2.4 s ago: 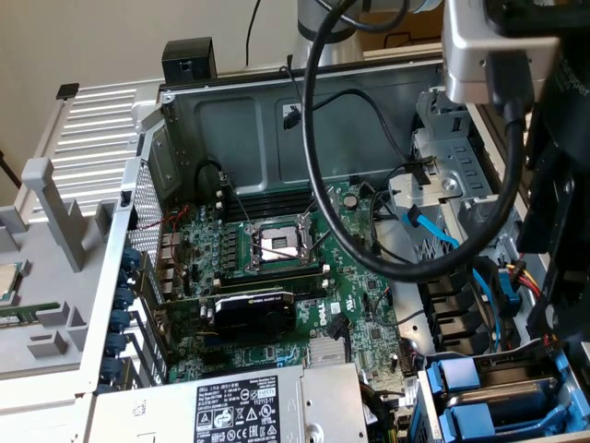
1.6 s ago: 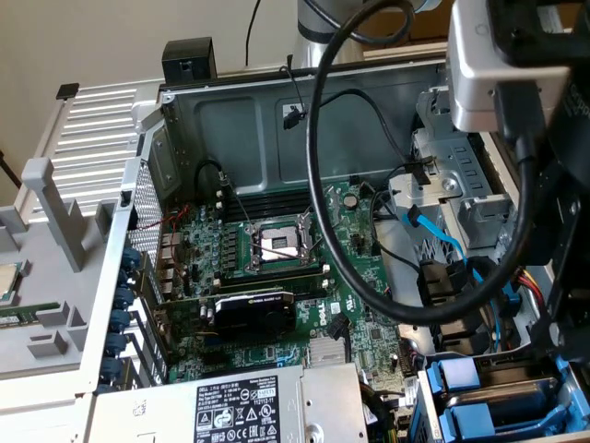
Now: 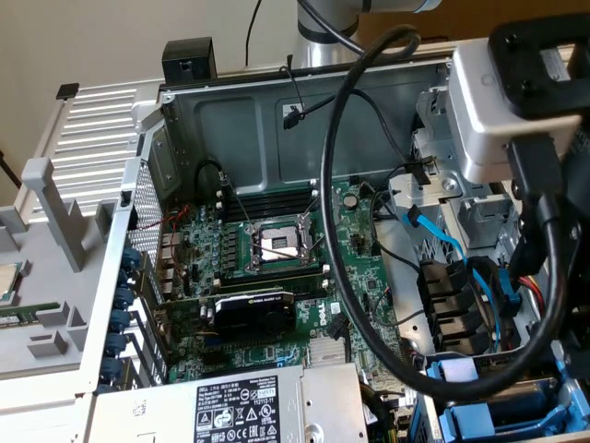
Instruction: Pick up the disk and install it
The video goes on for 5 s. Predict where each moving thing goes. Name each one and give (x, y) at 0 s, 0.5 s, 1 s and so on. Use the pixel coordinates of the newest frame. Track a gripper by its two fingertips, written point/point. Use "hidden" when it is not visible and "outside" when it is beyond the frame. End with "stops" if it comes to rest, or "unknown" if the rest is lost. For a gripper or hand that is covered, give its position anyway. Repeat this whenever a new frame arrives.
black robot gripper: (513, 273)/(540, 355) (512, 278)/(542, 359) (513, 283)/(543, 363) (515, 288)/(545, 367) (518, 290)/(548, 371) (520, 293)/(551, 374) (522, 294)/(554, 377) stops

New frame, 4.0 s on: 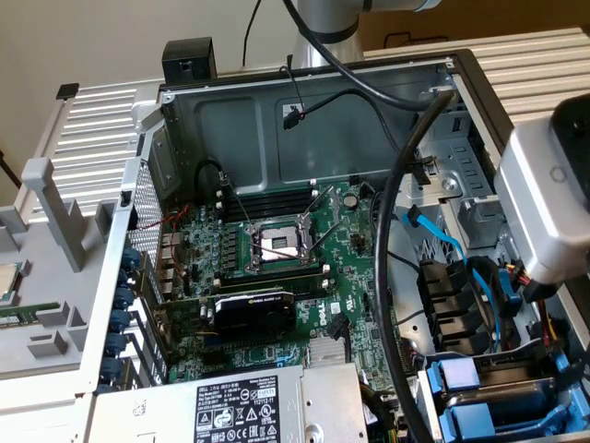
black robot gripper: (525, 298)/(557, 382) (525, 297)/(556, 380) (525, 296)/(555, 378) (525, 294)/(554, 376) (524, 292)/(553, 373) (523, 289)/(552, 370) (522, 287)/(550, 367) (520, 284)/(549, 365) stops

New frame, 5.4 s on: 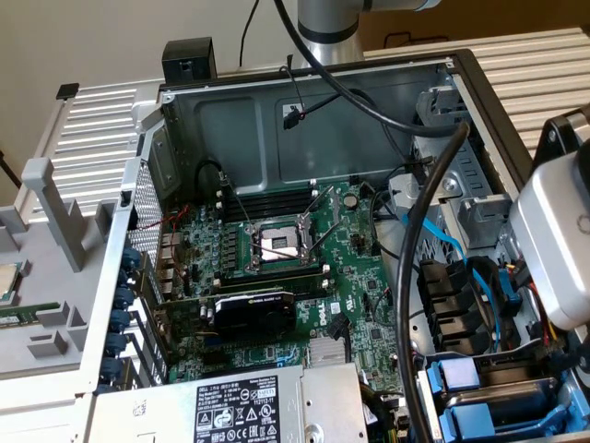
black robot gripper: (517, 281)/(546, 363) (516, 281)/(545, 363) (516, 281)/(544, 363) (515, 281)/(544, 363) (515, 281)/(543, 363) (514, 281)/(543, 363) (514, 281)/(542, 364) (514, 284)/(542, 366) (515, 287)/(543, 369) (517, 294)/(544, 376) (518, 301)/(546, 383)

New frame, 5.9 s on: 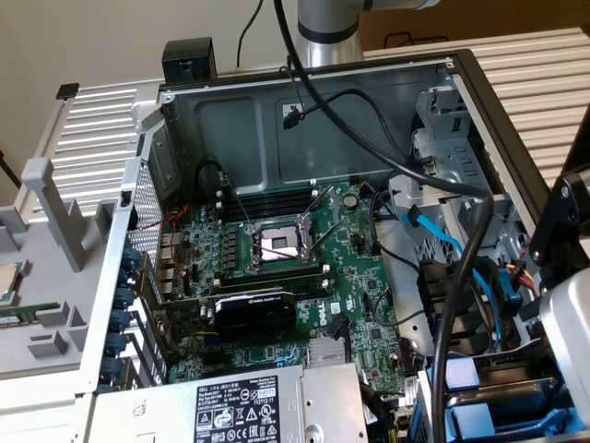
black robot gripper: (521, 315)/(549, 397) (518, 312)/(547, 394) (515, 309)/(544, 391) (512, 307)/(541, 389) (509, 305)/(539, 387) (507, 300)/(537, 383) (507, 299)/(538, 382) (510, 303)/(541, 385) (514, 306)/(543, 387) stops

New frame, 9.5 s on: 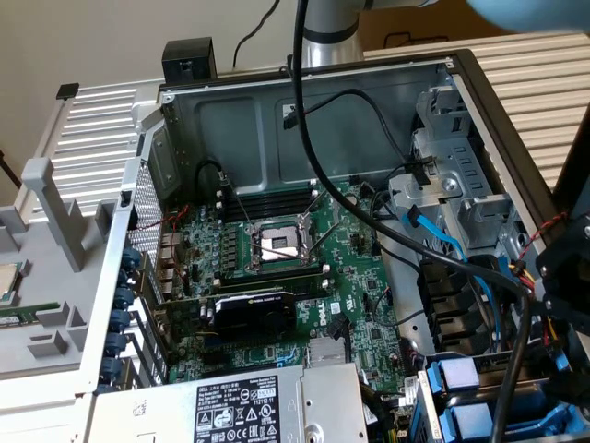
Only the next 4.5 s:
black robot gripper: (524, 308)/(543, 388) (524, 308)/(543, 388) (524, 308)/(542, 387) (524, 308)/(542, 387) (524, 308)/(541, 387) (524, 308)/(541, 387) (523, 306)/(542, 389) (522, 296)/(546, 398) stops

